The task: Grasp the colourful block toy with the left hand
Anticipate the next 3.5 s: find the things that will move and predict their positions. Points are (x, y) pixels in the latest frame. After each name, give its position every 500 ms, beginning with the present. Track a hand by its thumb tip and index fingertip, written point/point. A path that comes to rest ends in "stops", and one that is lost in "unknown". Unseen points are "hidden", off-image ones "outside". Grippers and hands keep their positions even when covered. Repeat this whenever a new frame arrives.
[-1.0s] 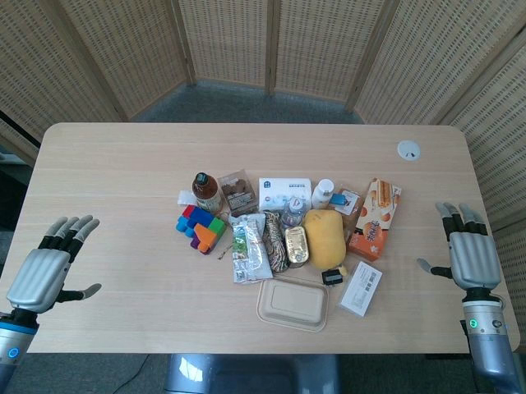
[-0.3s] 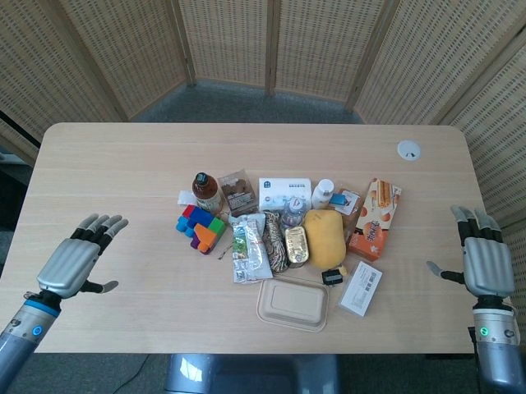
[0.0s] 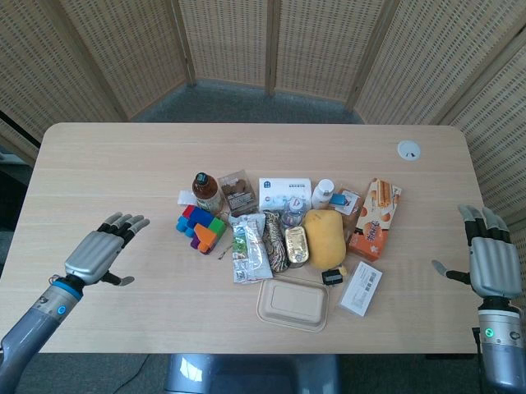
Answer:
colourful block toy: (201, 229) (201, 229) (201, 229) (192, 237) (174, 254) (174, 254) (174, 253) (173, 248)
left robot hand: (133, 279)/(148, 221) (167, 268)/(187, 216) (192, 259)/(212, 211) (181, 270)/(204, 224) (161, 282)/(187, 235) (170, 279)/(196, 234) (173, 278)/(193, 236) (173, 272)/(188, 233)
right robot hand: (433, 262)/(460, 206) (448, 264)/(480, 209) (458, 266)/(493, 211) (456, 265)/(492, 210) (454, 264)/(491, 209) (461, 265)/(501, 210) stops

